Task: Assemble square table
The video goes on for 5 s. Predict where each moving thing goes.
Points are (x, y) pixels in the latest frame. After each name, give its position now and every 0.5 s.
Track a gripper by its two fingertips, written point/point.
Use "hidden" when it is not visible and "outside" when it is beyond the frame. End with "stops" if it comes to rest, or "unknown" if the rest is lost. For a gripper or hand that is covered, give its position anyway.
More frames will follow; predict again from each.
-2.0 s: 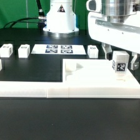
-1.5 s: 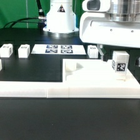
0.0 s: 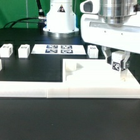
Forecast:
gripper: (112, 63)/(123, 66) (116, 63)/(119, 67) (113, 61)/(124, 69) (108, 63)/(131, 68) (106, 63)/(134, 64) (108, 64)/(124, 64) (112, 64)/(123, 65) (116, 63)/(122, 67) (119, 63)/(121, 68) (112, 62)/(131, 69) (106, 64)/(133, 67)

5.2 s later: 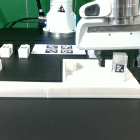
white tagged table leg: (120, 67) (120, 67) (120, 67) (119, 67) (119, 67) (119, 67) (119, 67) (119, 67) (118, 67) (115, 67) (112, 67)
white square tabletop: (93, 73) (93, 73) (93, 73) (93, 73) (93, 72) (93, 73) (93, 73) (93, 73) (92, 73) (90, 73) (88, 73)
gripper: (105, 66)/(133, 66) (113, 66)/(125, 66) (113, 65)/(123, 68) (115, 64)/(120, 68) (118, 64)/(118, 68) (117, 64)/(120, 69) (111, 63)/(128, 70) (106, 65)/(133, 67) (110, 66)/(128, 67) (109, 66)/(122, 68) (104, 65)/(115, 68)

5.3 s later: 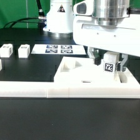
gripper: (99, 64)/(119, 69) (98, 64)/(121, 70) (98, 64)/(121, 70) (97, 63)/(121, 69) (102, 38)/(129, 39) (100, 41)/(127, 40) (98, 41)/(123, 40) (92, 46)/(116, 45) (95, 47)/(117, 47) (89, 51)/(109, 50) (87, 52)/(107, 51)

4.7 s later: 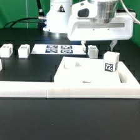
white tagged table leg: (93, 51) (93, 51) (93, 51) (93, 51) (93, 51) (93, 51) (91, 49) (89, 46) (86, 43) (81, 36) (75, 28)
gripper: (88, 51)/(107, 51) (87, 52)/(107, 51) (86, 46)/(104, 45) (85, 47)/(102, 46) (84, 48)/(102, 48) (83, 50)/(101, 51) (87, 50)/(97, 51) (87, 50)/(95, 51) (81, 40)/(89, 40) (71, 25)/(80, 25) (66, 23)/(76, 23)

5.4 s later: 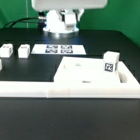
white tagged table leg: (70, 22) (55, 14) (54, 20) (53, 30) (43, 28) (60, 20) (73, 14) (68, 24) (63, 40) (54, 40) (52, 38)
gripper: (66, 23)/(75, 23) (48, 12)/(59, 11) (49, 20)/(61, 19) (47, 27)/(60, 27) (29, 25)/(42, 27) (45, 21)/(57, 23) (64, 10)/(76, 11) (61, 16)/(73, 16) (56, 35)/(68, 35) (49, 38)/(61, 37) (46, 35)/(58, 35)

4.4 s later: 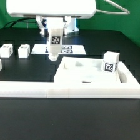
white tagged table leg: (55, 41) (52, 38) (43, 38) (50, 47) (60, 55) (61, 58) (63, 58) (65, 57) (65, 56) (68, 48) (66, 57)
white square tabletop: (86, 72) (86, 72) (86, 72) (86, 72) (86, 72) (86, 72) (85, 71) (84, 71) stops
gripper: (48, 37)/(60, 37) (49, 38)/(62, 38) (23, 26)/(35, 27) (46, 46)/(57, 46) (54, 52)/(66, 51) (54, 54)/(66, 54) (61, 54)/(73, 54) (60, 53)/(71, 53) (63, 53)/(74, 52) (62, 46)/(74, 45) (61, 54)/(72, 53)

